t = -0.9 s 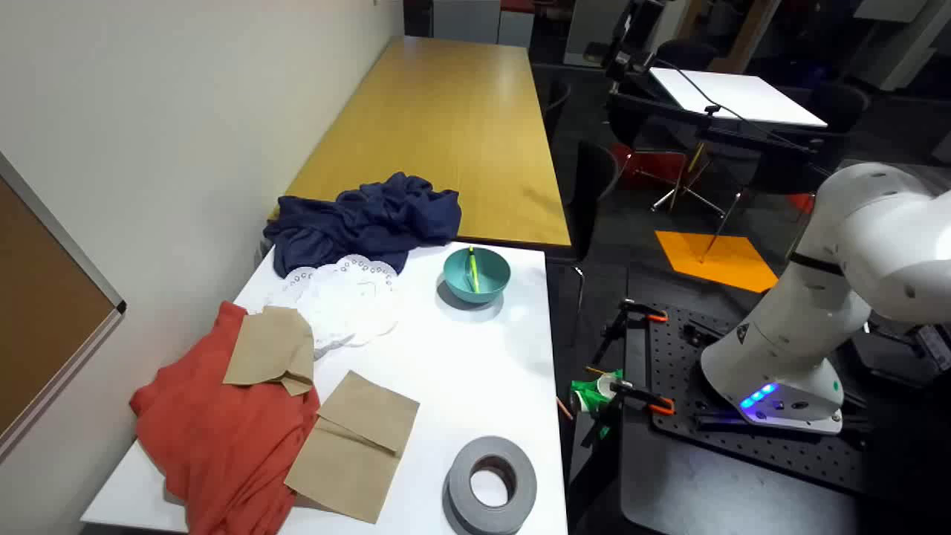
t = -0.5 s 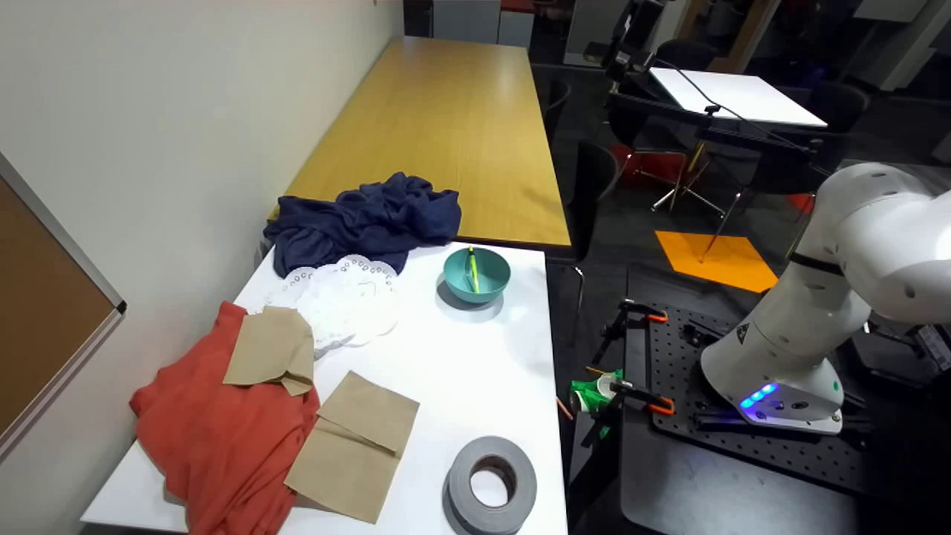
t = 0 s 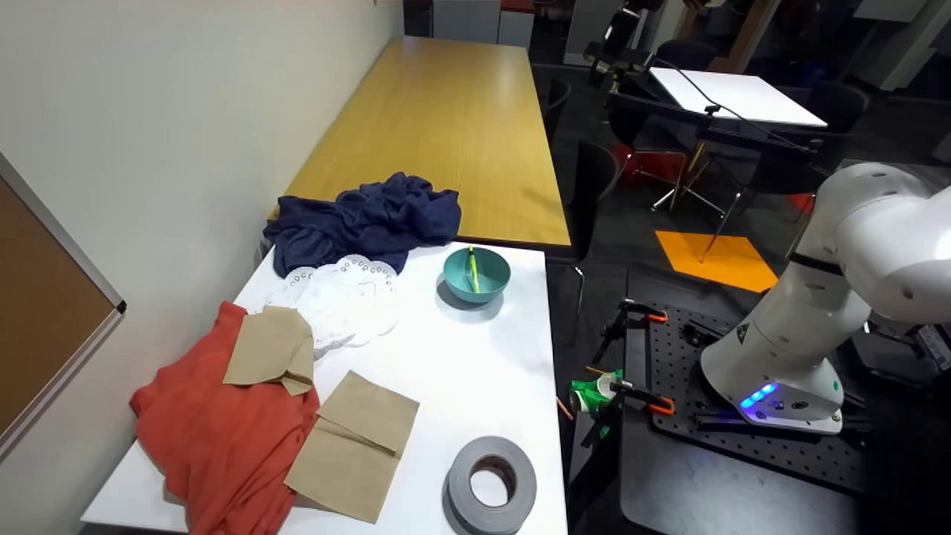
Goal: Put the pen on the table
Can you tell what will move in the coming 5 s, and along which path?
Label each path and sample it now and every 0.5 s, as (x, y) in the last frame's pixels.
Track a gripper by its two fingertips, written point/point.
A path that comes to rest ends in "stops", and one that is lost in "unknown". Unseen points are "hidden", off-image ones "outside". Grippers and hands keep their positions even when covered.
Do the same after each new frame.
yellow-green pen: (474, 269) (474, 269) (474, 269) (474, 269) (474, 269) (474, 269) (474, 269) (474, 270) (468, 261) (463, 253) (457, 255)
gripper: (591, 76)/(590, 86) (550, 130)/(534, 140) (523, 186)/(498, 196) (504, 226)/(475, 234) (496, 243)/(465, 250) (492, 250)/(462, 257) (492, 262)/(463, 269) (480, 265)/(466, 268) (470, 255)/(465, 256) (460, 217)/(455, 218) (445, 237)/(440, 240)

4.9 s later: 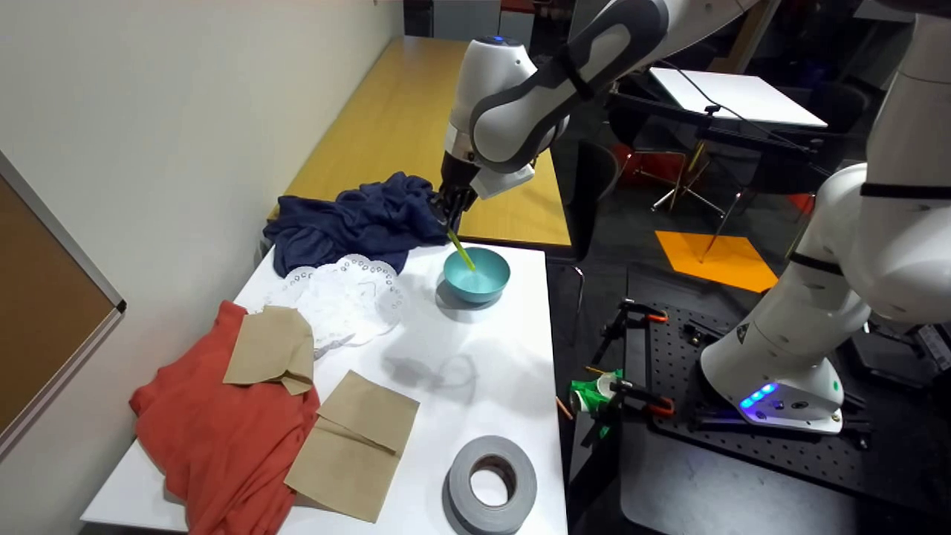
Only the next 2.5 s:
yellow-green pen: (459, 247) (452, 276) (445, 306) (440, 330) stops
gripper: (448, 227)/(444, 229) (448, 270)/(444, 273) (447, 295)/(444, 299) (438, 296)/(430, 309) (436, 268)/(418, 293) (444, 246)/(426, 271)

